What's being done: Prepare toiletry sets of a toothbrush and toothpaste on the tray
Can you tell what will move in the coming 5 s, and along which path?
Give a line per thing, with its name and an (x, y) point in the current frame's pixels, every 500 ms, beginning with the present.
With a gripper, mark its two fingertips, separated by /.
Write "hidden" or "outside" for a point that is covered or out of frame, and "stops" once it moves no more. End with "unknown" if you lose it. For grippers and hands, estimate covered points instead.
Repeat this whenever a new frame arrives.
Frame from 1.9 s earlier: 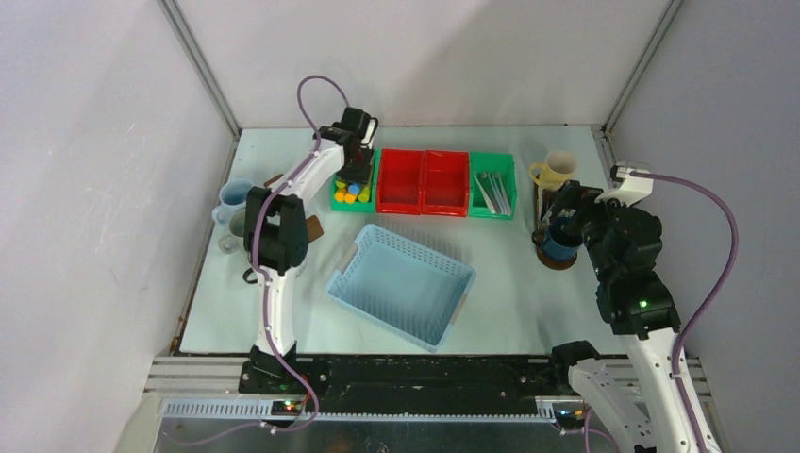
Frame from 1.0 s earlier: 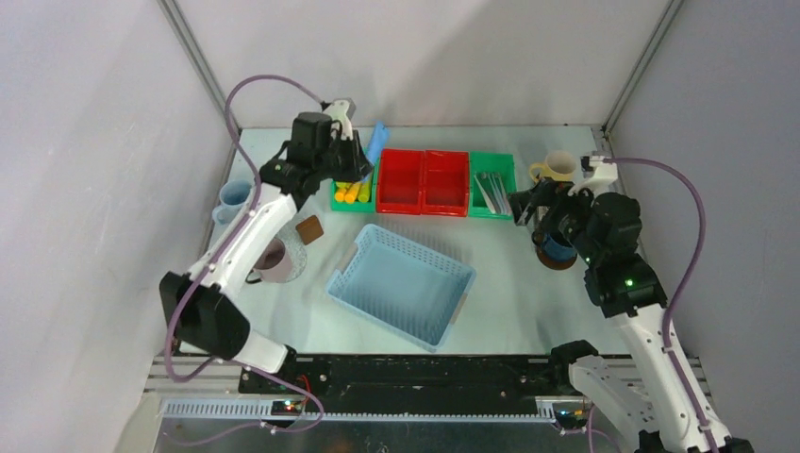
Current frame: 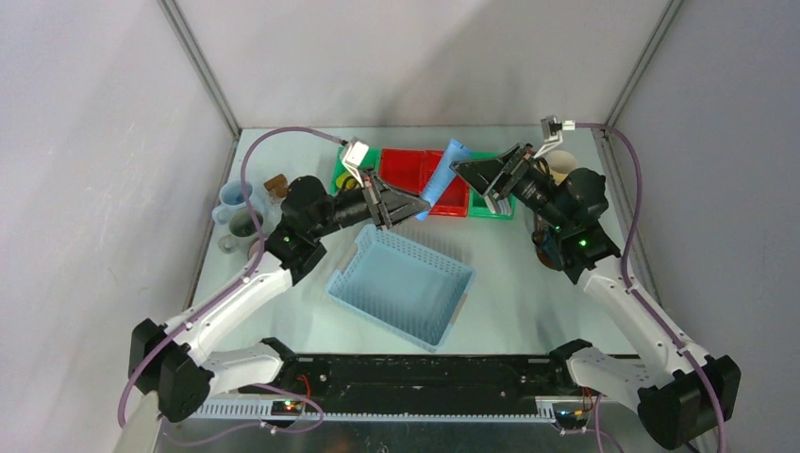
blue toothpaste tube: (444, 176) (449, 182) (473, 184) (531, 182) (575, 173) (577, 173) (578, 173) (579, 173) (578, 176) (575, 183) (575, 184)
robot's left gripper: (427, 202)/(429, 203) (434, 207)/(435, 209) (419, 203)/(432, 216) (341, 194)/(378, 202) (288, 187)/(331, 188) (268, 194)/(311, 191) stops
robot's right gripper: (453, 162)/(465, 161) (457, 157)/(460, 156) (485, 160)/(485, 160) (541, 162)/(542, 162) (588, 153)/(589, 153) (597, 149)/(597, 149) (590, 153)/(591, 153) (587, 155)/(588, 155) (587, 161)/(587, 161) (584, 166)/(584, 166) (585, 168)/(586, 168)

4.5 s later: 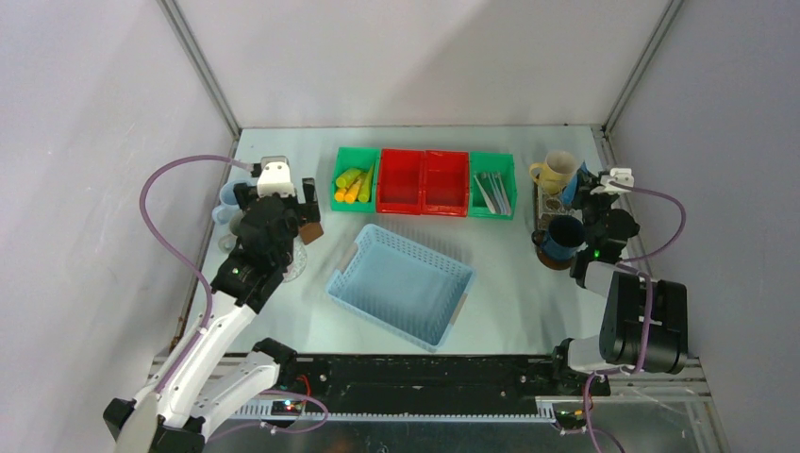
robot's left gripper: (263, 193)/(306, 189) (263, 193)/(305, 189) (262, 193)/(305, 189) (262, 193)/(305, 189) (263, 193)/(305, 189) (263, 194)/(305, 190) (281, 189)/(321, 187) (305, 174)/(343, 176) (325, 172)/(352, 172) (333, 180)/(352, 179) (340, 183)/(354, 182)
robot's right gripper: (583, 168)/(584, 168) (585, 169)/(586, 169) (585, 167)/(586, 167) (580, 170)/(581, 170) (574, 167)/(585, 167) (580, 151)/(608, 149) (590, 152)/(623, 154) (569, 200)/(600, 201) (579, 216)/(617, 217) (581, 223)/(628, 224) (583, 225)/(632, 227)

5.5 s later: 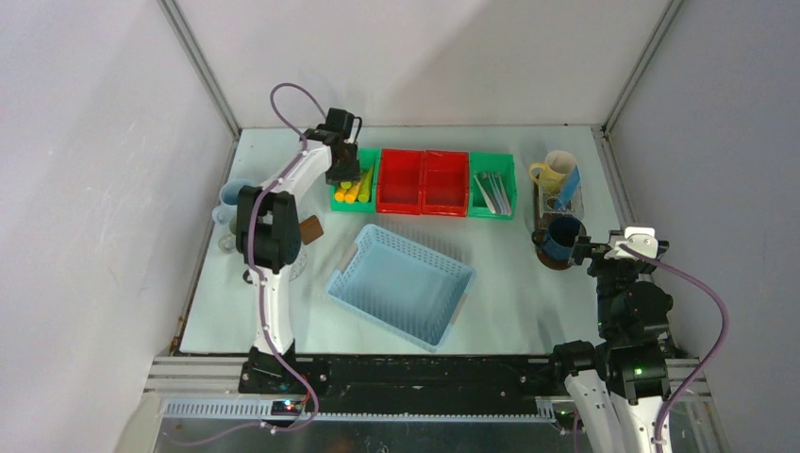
lime green toothpaste tube: (349, 175) (346, 167) (344, 159) (387, 169) (429, 193) (448, 205) (454, 207) (456, 209) (488, 201) (538, 191) (589, 190)
robot's left gripper: (342, 184)/(355, 183) (342, 180)/(351, 179) (334, 175)/(343, 175) (363, 190)/(373, 194) (405, 217)/(414, 225) (422, 223)/(431, 232) (428, 225)/(437, 234) (432, 226)/(441, 236) (421, 217)/(446, 243) (364, 197)/(402, 220) (291, 192)/(334, 199)
robot's right gripper: (583, 225)/(631, 227) (579, 225)/(628, 226) (569, 222)/(616, 220) (536, 218)/(573, 211) (488, 216)/(514, 206) (463, 206)/(479, 198) (466, 196)/(475, 191) (471, 191)/(473, 190) (492, 189)/(492, 189) (554, 178)/(555, 178) (602, 176)/(602, 176)

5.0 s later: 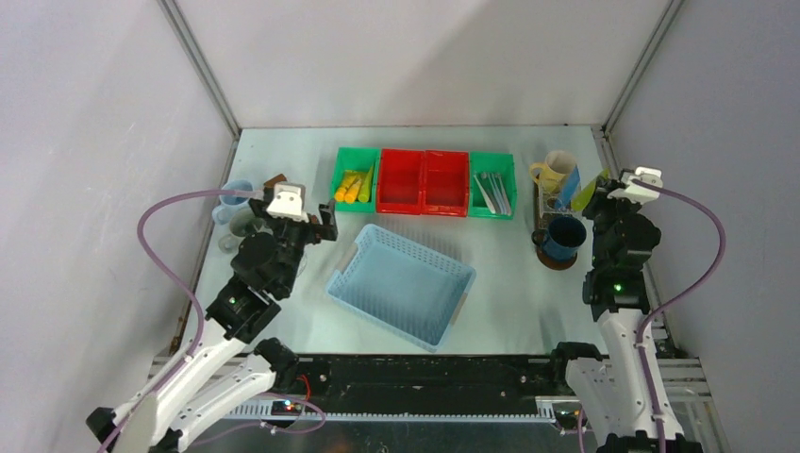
lime green toothpaste tube: (590, 190) (589, 188) (583, 185) (580, 186) (577, 191) (574, 194) stops
robot's left gripper: (289, 192)/(332, 198) (273, 198)/(315, 198) (271, 197)/(312, 197) (272, 197)/(314, 197) (273, 197)/(314, 197) (272, 197)/(314, 197) (272, 199)/(313, 198) (273, 199)/(314, 198) (289, 193)/(328, 193) (304, 167)/(342, 169) (317, 165)/(349, 167)
robot's right gripper: (603, 177)/(603, 177) (602, 175)/(602, 175) (591, 171)/(591, 171) (590, 173)/(591, 173) (586, 178)/(586, 178) (581, 184)/(582, 185) (575, 185)/(587, 186) (577, 171)/(610, 175) (561, 176)/(595, 181) (544, 195)/(576, 196) (537, 203)/(572, 200)

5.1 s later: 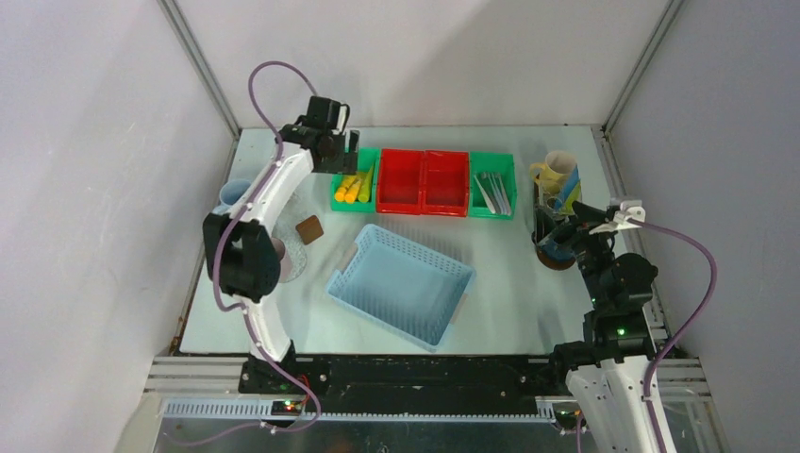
robot's left gripper: (320, 170)/(351, 172) (343, 178)/(360, 178) (359, 185)/(369, 185) (360, 198)/(372, 198) (363, 202)/(371, 202) (360, 199)/(365, 199) (344, 174)/(365, 173) (350, 189)/(362, 189) (350, 194)/(361, 194) (350, 179)/(351, 179) (338, 168)/(356, 168)

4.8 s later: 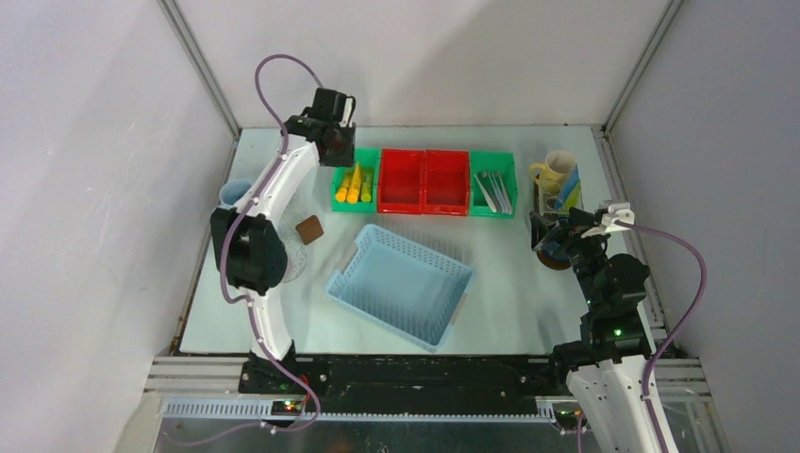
yellow toothpaste tube: (355, 185) (355, 185) (355, 185) (352, 166) (350, 148) (362, 146) (386, 149) (398, 145) (404, 149) (395, 166) (389, 180)
robot's left gripper: (339, 165)/(350, 165) (344, 168)/(364, 168) (354, 175)/(360, 175) (355, 165)/(355, 165) (350, 139)/(350, 139) (359, 136)/(359, 136) (385, 142)/(385, 142) (396, 141)/(396, 141) (402, 150)/(402, 150) (368, 143)/(390, 160) (355, 149)/(379, 165)
robot's right gripper: (532, 211)/(569, 207) (532, 211)/(568, 207) (530, 211)/(566, 207) (521, 211)/(555, 205) (485, 210)/(515, 197) (436, 200)/(460, 181) (408, 188)/(428, 167) (393, 190)/(406, 170) (392, 186)/(395, 178) (388, 202)/(391, 192) (387, 218)/(388, 207)

